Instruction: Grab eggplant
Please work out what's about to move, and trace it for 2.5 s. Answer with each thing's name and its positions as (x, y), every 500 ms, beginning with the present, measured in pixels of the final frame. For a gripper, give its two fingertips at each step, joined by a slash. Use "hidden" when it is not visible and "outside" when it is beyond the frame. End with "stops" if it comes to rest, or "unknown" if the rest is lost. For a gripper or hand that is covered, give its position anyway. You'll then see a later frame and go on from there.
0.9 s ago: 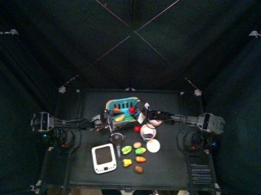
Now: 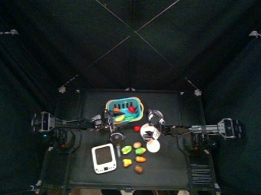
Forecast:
robot's right gripper: (145, 133)/(148, 125) (146, 136)/(150, 129) (147, 139)/(151, 131) (147, 137)/(150, 130) (146, 138)/(150, 131) (146, 136)/(148, 131)

